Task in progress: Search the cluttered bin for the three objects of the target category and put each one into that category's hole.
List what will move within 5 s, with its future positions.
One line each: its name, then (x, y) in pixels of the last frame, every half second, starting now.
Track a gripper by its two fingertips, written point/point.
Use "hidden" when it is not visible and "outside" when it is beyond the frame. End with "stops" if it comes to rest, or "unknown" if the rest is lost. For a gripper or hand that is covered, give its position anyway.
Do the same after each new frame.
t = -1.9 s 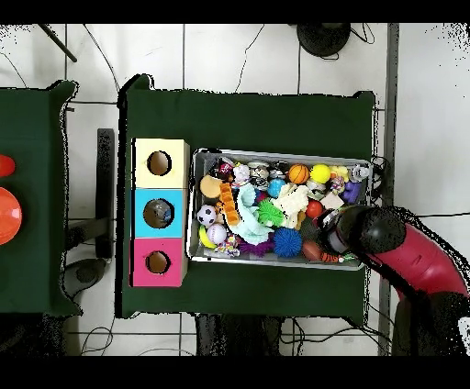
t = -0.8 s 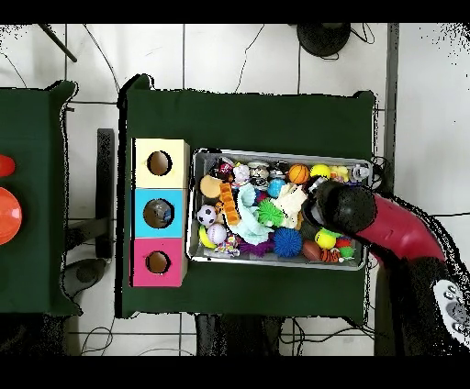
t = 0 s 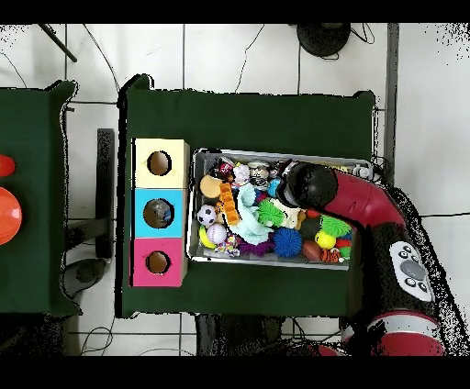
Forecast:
cream cloth: (291, 203) (291, 203) (291, 203) (291, 203) (291, 203) (291, 203) (289, 203) (286, 204) (283, 212) (279, 230) (276, 239)
robot gripper: (289, 173)/(283, 198) (283, 175)/(277, 198) (286, 176)/(281, 201) (293, 184)/(287, 209) (292, 192)/(286, 215) (290, 195)/(284, 219) (287, 196)/(281, 218) (282, 202)/(278, 215) (278, 213)/(276, 220) (283, 230)/(281, 237) (278, 241)/(275, 248)

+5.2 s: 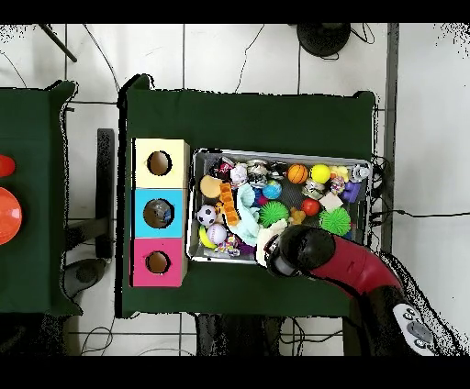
robot gripper: (275, 245)/(273, 252) (274, 243)/(271, 254) (268, 235)/(262, 260) (266, 224)/(260, 249) (273, 214)/(267, 239) (283, 204)/(278, 229) (283, 194)/(277, 218) (276, 186)/(270, 209) stops

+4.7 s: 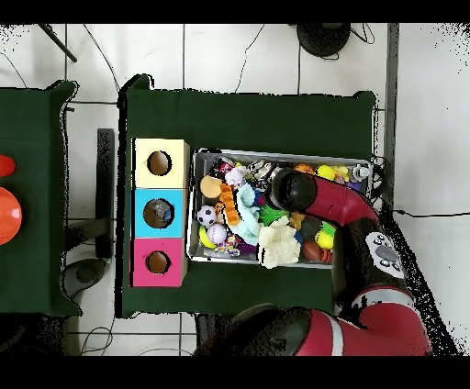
robot gripper: (279, 180)/(273, 202) (275, 186)/(270, 208) (277, 189)/(272, 211) (288, 196)/(284, 218) (293, 197)/(288, 219) (307, 199)/(303, 221) (325, 193)/(319, 216) (324, 184)/(318, 207) (307, 178)/(301, 201) (285, 180)/(279, 203) (269, 185)/(264, 207)

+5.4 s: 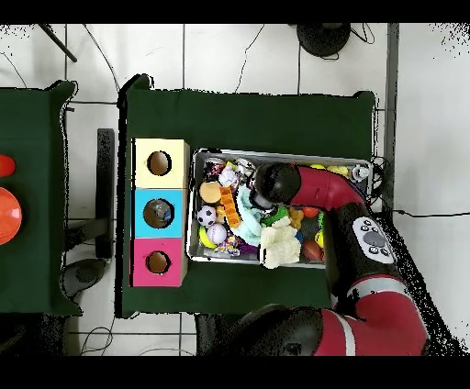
blue spiky ball with eyes: (289, 241) (289, 241) (289, 241) (289, 241) (289, 241) (308, 241) (317, 238) (305, 223) (292, 204) stops
orange toy brick: (230, 207) (226, 210) (223, 211) (221, 211) (219, 211) (227, 211) stops
crushed silver can: hidden (278, 210) (278, 210) (280, 210) (283, 211) hidden (289, 199) (289, 199) hidden hidden hidden
robot gripper: (259, 191)/(255, 211) (252, 199)/(249, 218) (251, 205)/(248, 217) (256, 210)/(253, 218) (264, 214)/(262, 222) (305, 226)/(303, 233) (322, 231)/(320, 238) (325, 231)/(322, 241) (313, 226)/(307, 248) (305, 222)/(299, 245) (295, 219)/(289, 243)

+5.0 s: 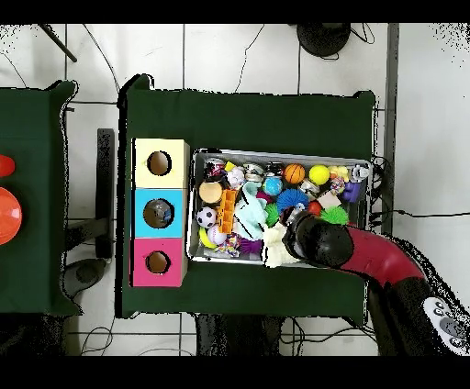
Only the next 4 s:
cream cloth: (281, 244) (281, 244) (278, 243) (277, 241) (283, 244) (294, 251) (301, 250) stops
light blue cloth: (250, 213) (249, 213) (246, 209) (247, 208) (253, 210) (265, 211) (279, 204) (284, 202) (286, 201)
blue spiky ball with eyes: (292, 204) (292, 204) (291, 204) (292, 202) (293, 202) (297, 204) (304, 205) (307, 205) hidden
green spiky ball: (275, 214) (275, 214) (272, 213) (273, 210) (274, 209) hidden hidden hidden (289, 222)
purple spiky ball: (254, 241) (254, 241) (250, 242) (250, 242) (252, 242) (256, 241) (259, 233) stops
robot gripper: (295, 219)/(289, 243) (270, 220)/(264, 244) (257, 213)/(253, 234) (257, 210)/(254, 225) (264, 215)/(262, 222) (278, 216)/(276, 223) (292, 210)/(290, 217) (299, 207)/(296, 218) (303, 206)/(298, 220)

